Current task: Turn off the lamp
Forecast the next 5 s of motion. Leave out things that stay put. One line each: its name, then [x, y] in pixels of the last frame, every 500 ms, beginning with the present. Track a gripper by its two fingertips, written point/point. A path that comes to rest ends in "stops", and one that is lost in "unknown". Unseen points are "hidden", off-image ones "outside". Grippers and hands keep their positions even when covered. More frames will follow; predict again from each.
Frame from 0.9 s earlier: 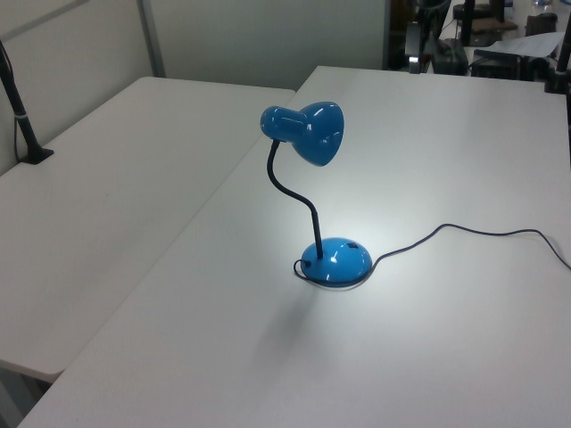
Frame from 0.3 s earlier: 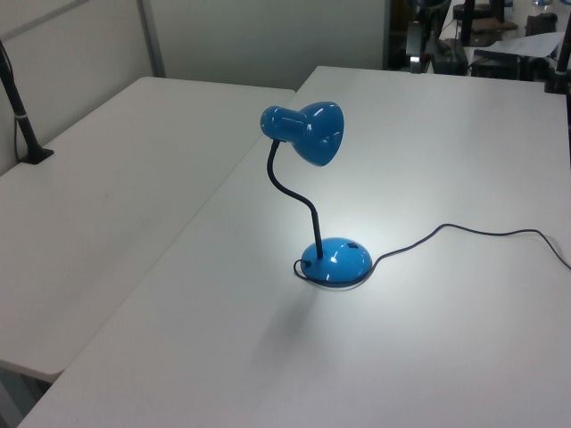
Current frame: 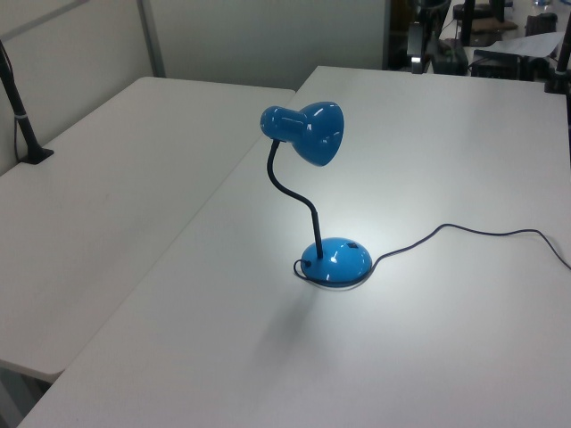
gripper: [430, 55]/[417, 73] [429, 55]/[418, 74] [425, 68]/[422, 73] [424, 70]/[424, 71] [425, 71]/[424, 71] [426, 93]/[426, 93] [416, 158]/[416, 158] [399, 202]/[399, 202] [375, 230]/[376, 230] [364, 236]/[364, 236] [359, 241]/[359, 241]

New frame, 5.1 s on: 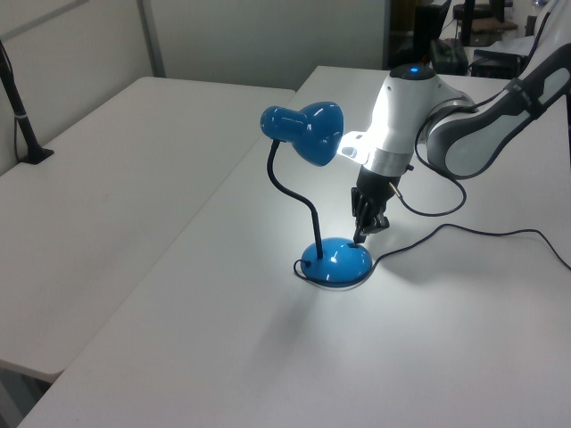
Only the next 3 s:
gripper: [357, 241]/[358, 241] [357, 241]/[357, 241] [357, 243]/[357, 243] [376, 241]/[376, 242] [404, 172]/[404, 172] [409, 104]/[409, 105] [414, 77]/[410, 87]

